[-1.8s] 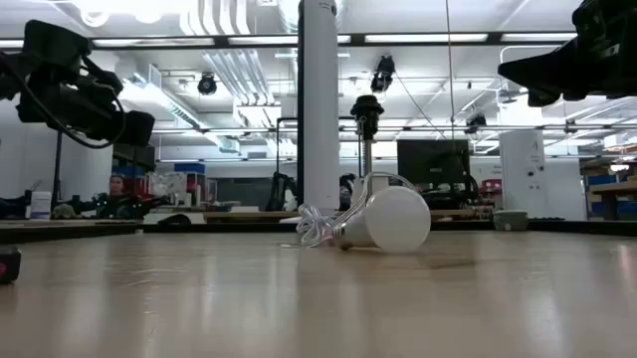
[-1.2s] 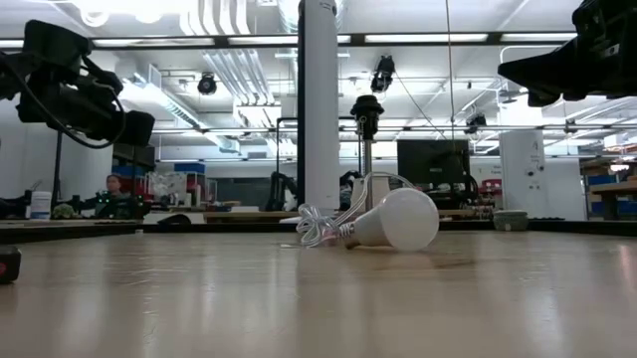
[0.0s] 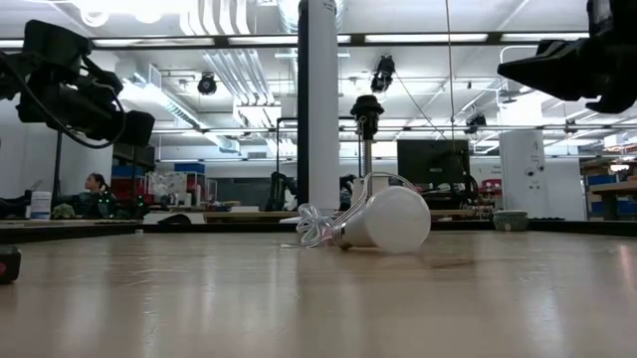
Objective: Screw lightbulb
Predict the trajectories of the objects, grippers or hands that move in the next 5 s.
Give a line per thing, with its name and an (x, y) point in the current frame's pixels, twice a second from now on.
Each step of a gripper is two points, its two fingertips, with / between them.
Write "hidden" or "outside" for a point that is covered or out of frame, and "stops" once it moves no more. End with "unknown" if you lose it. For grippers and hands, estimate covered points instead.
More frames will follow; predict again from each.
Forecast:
robot's left gripper: (133, 135)/(133, 135) (174, 100)/(174, 100) (164, 16)/(164, 16) (243, 40)/(243, 40) (274, 45)/(274, 45) (338, 50)/(338, 50) (359, 144)/(359, 144) (343, 177)/(340, 179) (360, 193)/(345, 208) (371, 223)/(356, 240) (384, 240)/(378, 250)
robot's right gripper: (500, 70)/(499, 70) (492, 70)/(492, 70) (484, 88)/(484, 88) (448, 78)/(449, 78) (431, 99)/(431, 99) (451, 107)/(451, 107) (495, 78)/(494, 78) (495, 103)/(494, 103) (495, 118)/(494, 118) stops

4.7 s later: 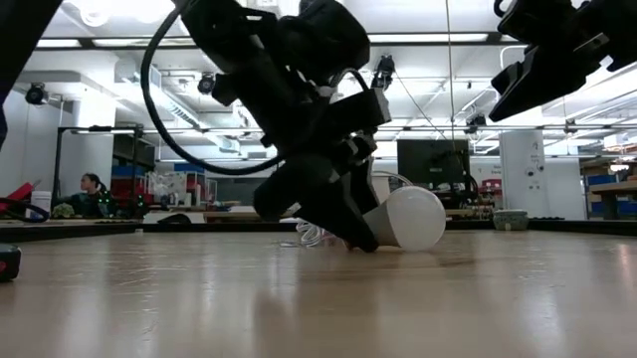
white light bulb: (401, 219) hidden hidden hidden hidden hidden hidden hidden hidden hidden (383, 6)
robot's left gripper: (383, 237)/(372, 256) (380, 230)/(375, 238) (384, 87)/(384, 90) outside outside outside outside outside outside (373, 15)/(386, 13) outside
robot's right gripper: (495, 118)/(494, 118) (491, 106)/(490, 107) (453, 19)/(453, 19) outside outside outside outside outside outside outside (382, 7)/(383, 15)

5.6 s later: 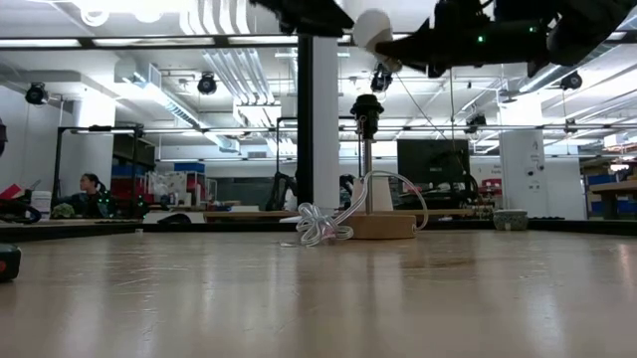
white light bulb: (377, 38) (374, 41) (371, 43) (364, 44) (356, 45) (356, 66) (359, 68) (361, 67) (364, 67) stops
robot's left gripper: (344, 37)/(352, 30) (356, 50)/(360, 42) (365, 46)/(369, 36) (362, 18)/(365, 8) (352, 43)/(352, 35) (351, 63)/(352, 54) (357, 67)/(357, 57) (359, 67)/(359, 56) (362, 67)/(362, 57) (366, 70)/(366, 60) (367, 69)/(368, 59)
robot's right gripper: (379, 53)/(381, 56) (376, 62)/(376, 64) (375, 59)/(375, 61) (374, 56)/(376, 59) (402, 83)/(404, 87) (407, 97)/(409, 100) (391, 104)/(396, 104) (387, 86)/(390, 87) (380, 78)/(384, 83) (367, 83)/(373, 87) (368, 85)/(372, 87)

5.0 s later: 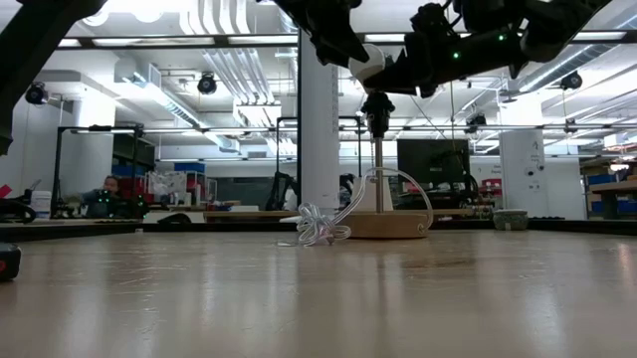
white light bulb: (368, 70) (374, 64) (378, 61) (377, 65) (377, 70) stops
robot's left gripper: (367, 69)/(368, 59) (372, 58)/(374, 47) (376, 52)/(378, 41) (375, 44)/(381, 30) (369, 45)/(375, 32) (375, 68)/(380, 58) (377, 62)/(382, 53) (376, 65)/(380, 56) (379, 61)/(383, 51) stops
robot's right gripper: (368, 85)/(372, 87) (373, 78)/(376, 82) (374, 76)/(377, 80) (372, 86)/(375, 90) (371, 85)/(374, 90) (371, 87)/(375, 92) (378, 96)/(386, 101) (399, 78)/(406, 84) (388, 42)/(392, 46) (375, 51)/(376, 53) (379, 58)/(379, 58)

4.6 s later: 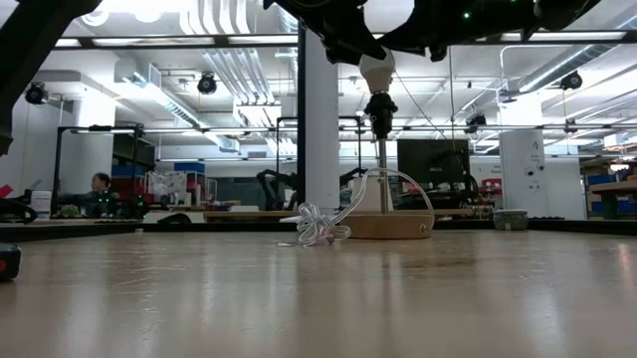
robot's left gripper: (380, 62)/(384, 53) (379, 63)/(385, 52) (376, 60)/(384, 48) (361, 65)/(369, 54) (363, 66)/(370, 56) (361, 68)/(369, 59) (358, 70)/(366, 62) (353, 71)/(361, 64) (326, 81)/(333, 76) (320, 55)/(321, 54) (341, 36)/(341, 36)
robot's right gripper: (377, 53)/(378, 54) (379, 58)/(379, 58) (379, 59)/(379, 59) (380, 59)/(380, 59) (392, 46)/(392, 46) (392, 60)/(392, 60) (392, 56)/(392, 56) (395, 56)/(395, 56) (412, 61)/(412, 61) (409, 59)/(409, 59) (402, 60)/(402, 60)

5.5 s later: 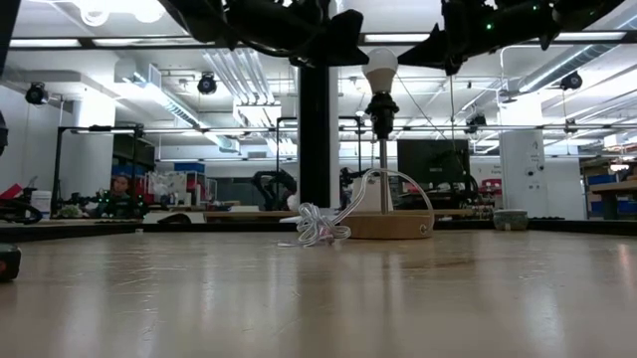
robot's left gripper: (367, 61)/(367, 61) (359, 74)/(359, 74) (364, 63)/(364, 63) (357, 75)/(357, 75) (365, 57)/(365, 57) (357, 74)/(357, 74) (365, 61)/(365, 61) (353, 74)/(353, 74) (367, 64)/(367, 64) (352, 82)/(352, 82) (362, 66)/(362, 66)
robot's right gripper: (397, 61)/(397, 61) (402, 58)/(402, 58) (397, 67)/(397, 67) (400, 63)/(400, 63) (400, 71)/(400, 71) (398, 70)/(398, 70) (401, 73)/(401, 73) (402, 74)/(402, 74) (400, 71)/(400, 71) (404, 76)/(404, 76) (400, 69)/(400, 69)

